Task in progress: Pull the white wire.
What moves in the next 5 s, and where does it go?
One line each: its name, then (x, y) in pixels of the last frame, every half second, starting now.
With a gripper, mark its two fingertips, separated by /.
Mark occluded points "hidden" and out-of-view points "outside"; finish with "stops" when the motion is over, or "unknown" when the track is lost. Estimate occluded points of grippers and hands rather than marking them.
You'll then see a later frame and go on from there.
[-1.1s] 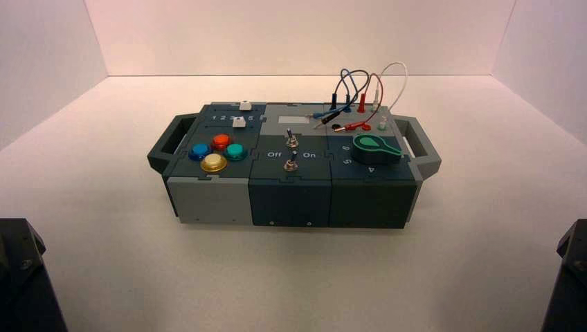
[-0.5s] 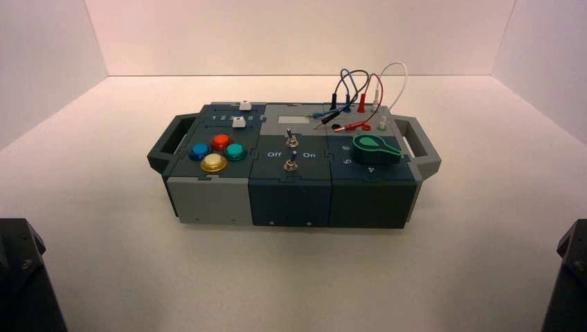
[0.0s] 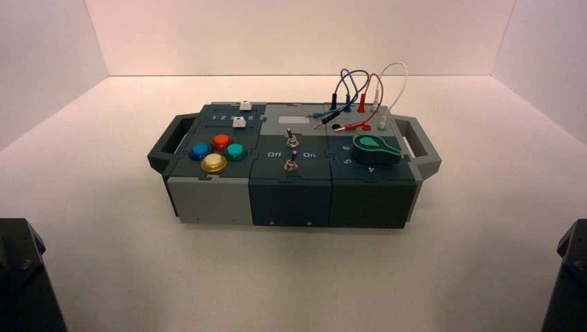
white wire: (393, 92) (393, 92) (393, 92) (393, 92) (393, 92) (393, 92) (389, 98) (386, 105) (382, 111) (379, 92) (395, 92)
robot's left gripper: outside (201, 4)/(201, 4) (247, 50)/(247, 50) (291, 55)/(291, 55) (298, 67)/(298, 67) (295, 74)/(295, 74) (295, 74)/(295, 74) (296, 72)/(296, 72) stops
robot's right gripper: outside (535, 3)/(535, 3) (478, 51)/(480, 51) (455, 74)/(456, 75) (409, 80)/(431, 81) (388, 113)/(418, 113) (385, 120)/(413, 116) (379, 117)/(407, 113) (376, 120)/(401, 116) (391, 114)/(393, 114) (406, 82)/(408, 81)

